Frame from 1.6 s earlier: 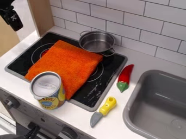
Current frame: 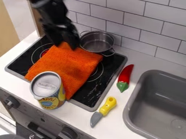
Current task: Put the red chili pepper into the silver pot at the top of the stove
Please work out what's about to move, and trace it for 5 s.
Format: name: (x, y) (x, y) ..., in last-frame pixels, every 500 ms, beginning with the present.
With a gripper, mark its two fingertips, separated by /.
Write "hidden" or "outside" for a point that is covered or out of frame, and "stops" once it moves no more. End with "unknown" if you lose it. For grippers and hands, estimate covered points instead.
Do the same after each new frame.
red chili pepper: (125, 78) (125, 78) (125, 78) (125, 78) (126, 79) (127, 79) (126, 78) (125, 78) (126, 77) (123, 73) (116, 66)
black robot gripper: (57, 46)/(74, 49) (85, 67)/(110, 63) (102, 79)/(128, 80) (109, 83)/(134, 85) (117, 84)/(141, 86) (119, 84)/(142, 86) (117, 85)/(137, 86) (116, 85)/(132, 86) (118, 83)/(134, 83) (114, 77)/(132, 77) (108, 69)/(124, 69)

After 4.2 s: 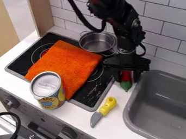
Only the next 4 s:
red chili pepper: (126, 77) (120, 70) (113, 63) (107, 55) (102, 42) (96, 38) (92, 40) stops
black robot gripper: (118, 82)/(136, 82) (112, 74)/(129, 74) (105, 66)/(121, 66) (99, 59)/(114, 58) (94, 46)/(108, 44) (88, 42)/(106, 38) (83, 43)/(107, 38) (85, 49)/(110, 49) (70, 50)/(92, 57)

